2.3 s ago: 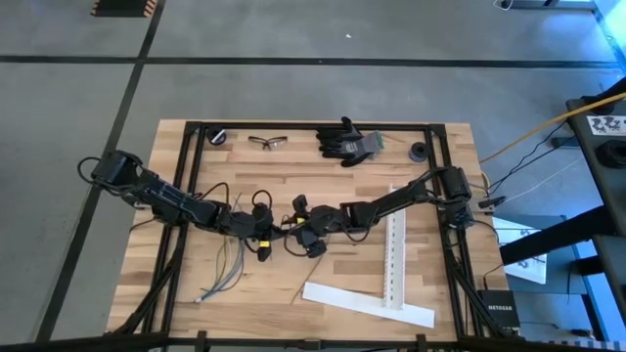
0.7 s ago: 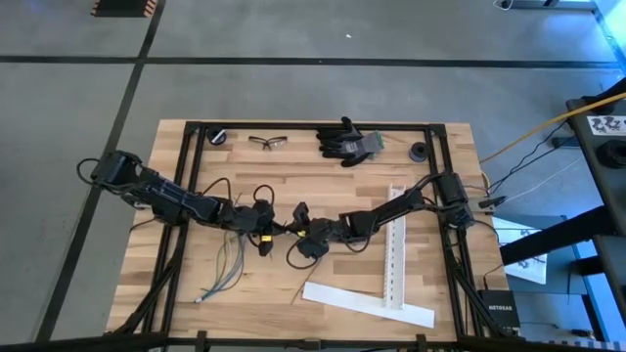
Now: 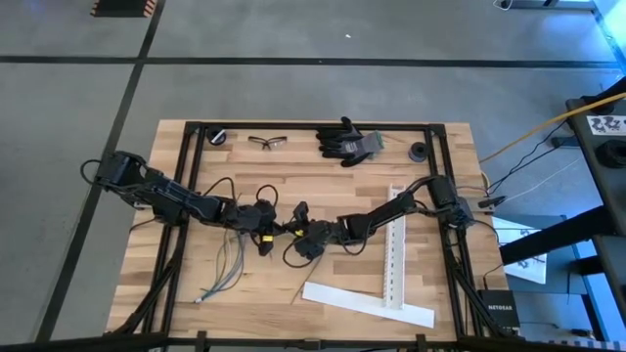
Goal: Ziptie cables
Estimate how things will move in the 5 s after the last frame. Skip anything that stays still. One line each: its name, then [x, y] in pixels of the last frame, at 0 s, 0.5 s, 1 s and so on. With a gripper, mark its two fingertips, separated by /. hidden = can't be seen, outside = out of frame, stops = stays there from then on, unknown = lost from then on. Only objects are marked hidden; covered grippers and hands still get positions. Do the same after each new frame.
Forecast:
black zip tie: [280, 227] [280, 228] [280, 229] [280, 230] [281, 230] [289, 232] [292, 233] [293, 234] [292, 233] [290, 230] [292, 226]
robot's left gripper: [286, 229]/[286, 229] [276, 236]/[275, 243] [278, 217]/[277, 225] [284, 225]/[281, 231] [283, 230]/[283, 231] [279, 210]/[279, 210] [281, 224]/[281, 226] [287, 223]/[284, 232] [289, 233]/[286, 239] [287, 234]/[287, 234] [282, 208]/[282, 208]
robot's right gripper: [284, 230]/[284, 230] [285, 230]/[285, 230] [286, 229]/[286, 229] [286, 229]/[286, 229] [286, 229]/[286, 229] [290, 230]/[290, 230] [292, 235]/[292, 235] [291, 236]/[291, 236] [290, 236]/[290, 236] [290, 236]/[290, 236] [294, 239]/[294, 239]

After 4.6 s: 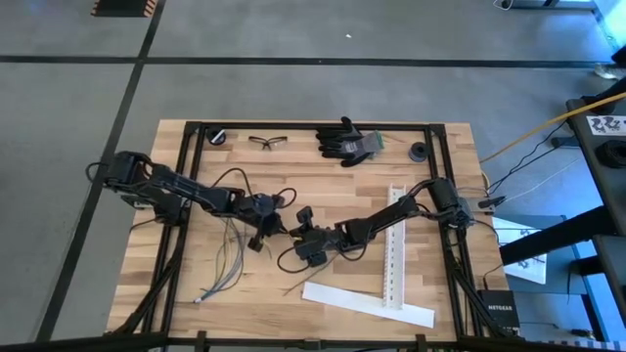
black zip tie: [290, 230] [292, 225] [295, 221] stops
bundle of grey cables: [229, 252] [229, 252] [229, 252] [229, 252] [229, 252] [229, 252] [231, 252] [235, 252] [240, 251] stops
robot's left gripper: [286, 230]/[286, 230] [283, 207]/[283, 207] [273, 205]/[272, 213] [228, 238]/[231, 248] [204, 279]/[207, 288] [204, 305]/[208, 314] [206, 304]/[209, 311] [221, 296]/[221, 297] [237, 278]/[237, 278] [247, 262]/[247, 262] [248, 261]/[248, 261]
robot's right gripper: [290, 235]/[290, 235] [293, 238]/[293, 238] [292, 219]/[292, 217] [293, 227]/[293, 211] [293, 253]/[290, 234] [294, 267]/[291, 248] [294, 266]/[292, 247] [299, 255]/[299, 236] [285, 270]/[280, 248] [256, 268]/[253, 248] [253, 260]/[251, 250]

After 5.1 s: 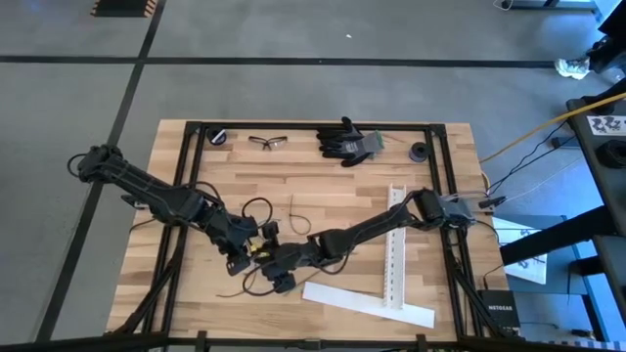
black zip tie: [297, 219] [297, 219] [297, 219] [297, 219] [297, 219] [297, 219] [297, 219] [291, 221] [284, 224] [278, 227] [276, 228]
bundle of grey cables: [245, 253] [249, 257] [264, 265] [283, 270] [291, 271] [293, 271] [293, 271] [288, 267] [282, 262] [276, 258] [276, 257]
robot's left gripper: [248, 261]/[248, 261] [254, 263]/[254, 265] [247, 256]/[244, 264] [268, 215]/[267, 225] [298, 215]/[295, 223] [299, 226]/[295, 233] [297, 232]/[297, 232] [293, 221]/[293, 221] [286, 222]/[286, 222] stops
robot's right gripper: [252, 258]/[251, 254] [255, 261]/[255, 260] [266, 278]/[266, 278] [299, 272]/[299, 272] [325, 267]/[325, 267] [327, 272]/[327, 272] [324, 271]/[324, 271] [316, 239]/[316, 239] [292, 209]/[292, 209] [283, 226]/[283, 226] [274, 231]/[274, 231]

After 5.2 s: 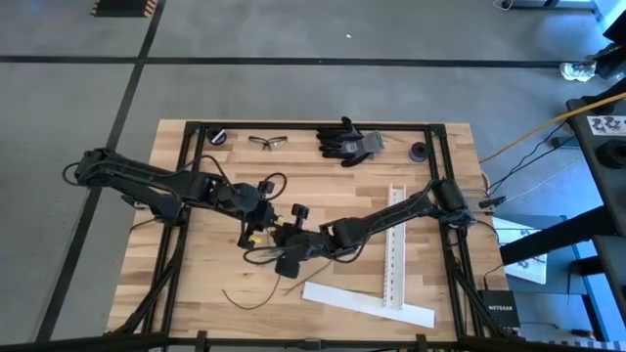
black zip tie: [275, 229] [276, 229] [274, 228] [272, 227] [271, 227] [274, 227] [279, 227] [285, 227] stops
robot's left gripper: [282, 221]/[281, 223] [285, 222]/[280, 233] [279, 213]/[276, 225] [268, 211]/[264, 223] [271, 218]/[267, 228] [269, 219]/[269, 219] [272, 220]/[272, 220] [285, 222]/[285, 222] stops
robot's right gripper: [271, 236]/[271, 236] [269, 241]/[269, 241] [269, 229]/[269, 229] [269, 230]/[269, 230] [269, 230]/[269, 230] [272, 226]/[272, 226] [282, 238]/[284, 231] [289, 239]/[292, 229] stops

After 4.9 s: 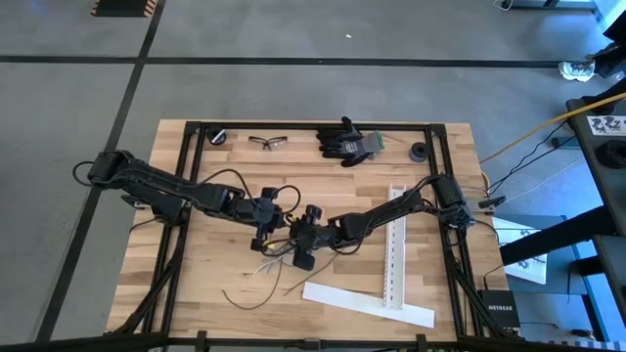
robot's left gripper: [285, 224]/[285, 224] [285, 224]/[285, 224] [285, 224]/[285, 224] [285, 224]/[285, 224] [284, 224]/[284, 224] [284, 224]/[284, 224] [282, 223]/[282, 224] [276, 221]/[275, 226] [274, 223]/[273, 234] [285, 226]/[284, 237] [297, 227]/[296, 238]

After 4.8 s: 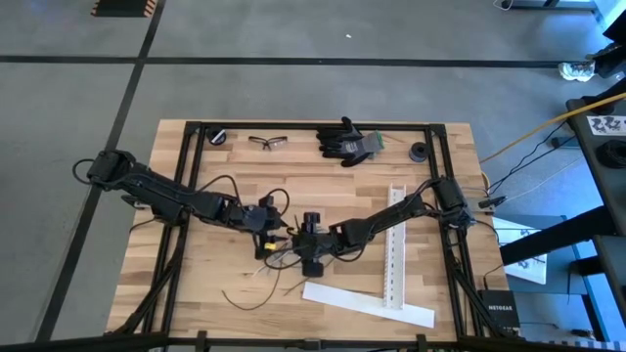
bundle of grey cables: [285, 258] [286, 258] [287, 258] [288, 257] [288, 257] [288, 257] [300, 260] [307, 262] stops
robot's left gripper: [288, 227]/[287, 238] [304, 226]/[304, 237] [296, 228]/[296, 239] [296, 229]/[295, 240] [294, 232]/[294, 237] [294, 233]/[294, 236] [295, 230]/[294, 238] [292, 230]/[291, 239] [295, 230]/[294, 239] [300, 221]/[300, 230] [300, 223]/[299, 232]
robot's right gripper: [295, 251]/[295, 236] [297, 252]/[297, 236] [302, 250]/[303, 235] [307, 245]/[308, 230] [313, 244]/[314, 228] [311, 245]/[312, 230] [310, 237]/[312, 222] [322, 224]/[325, 210] [344, 247]/[349, 233] [351, 258]/[357, 244] [350, 248]/[355, 234]

